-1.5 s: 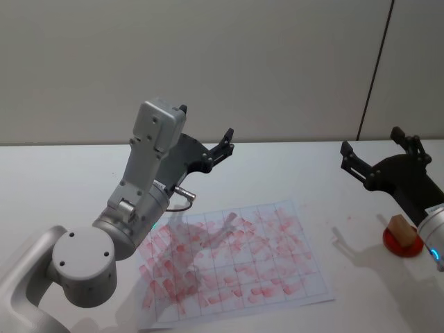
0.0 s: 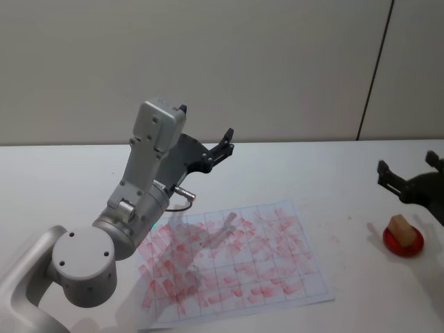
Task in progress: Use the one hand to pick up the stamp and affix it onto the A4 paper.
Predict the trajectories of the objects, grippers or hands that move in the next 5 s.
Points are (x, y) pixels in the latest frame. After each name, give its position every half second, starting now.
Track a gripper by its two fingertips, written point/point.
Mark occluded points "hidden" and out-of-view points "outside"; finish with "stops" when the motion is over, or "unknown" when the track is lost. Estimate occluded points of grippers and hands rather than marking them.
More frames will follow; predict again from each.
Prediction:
wooden stamp: (402, 231) (402, 231) (402, 231) (403, 230) (404, 231) (406, 233) (404, 229) (384, 214) (342, 198) (313, 209) (293, 212)
robot's right gripper: (380, 168)/(426, 159) (389, 200)/(433, 192) (388, 222)/(428, 214) (391, 228)/(413, 224) (399, 232)/(408, 229) (401, 236)/(411, 235) (400, 236)/(410, 235) (385, 206)/(394, 204) (337, 200)/(346, 196) (307, 213)/(315, 208) (288, 214)/(296, 208)

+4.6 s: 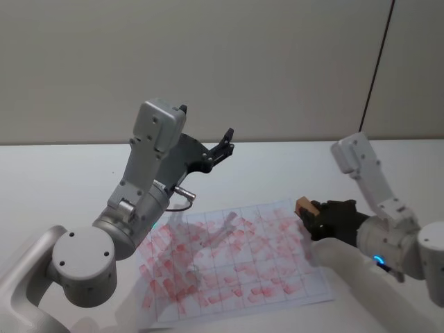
wooden stamp: (307, 212) (291, 213) (286, 216) (288, 220) (291, 221) (297, 207) (319, 165) (358, 175) (383, 202) (391, 220) (391, 224)
robot's right gripper: (303, 214)/(311, 209) (286, 213)/(293, 208) (282, 219)/(290, 214) (285, 225)/(292, 220) (288, 230)/(296, 225) (289, 209)/(297, 204) (313, 162)/(322, 159) (356, 177)/(365, 174) (382, 207)/(391, 205) (382, 225)/(398, 221) (374, 219)/(409, 210)

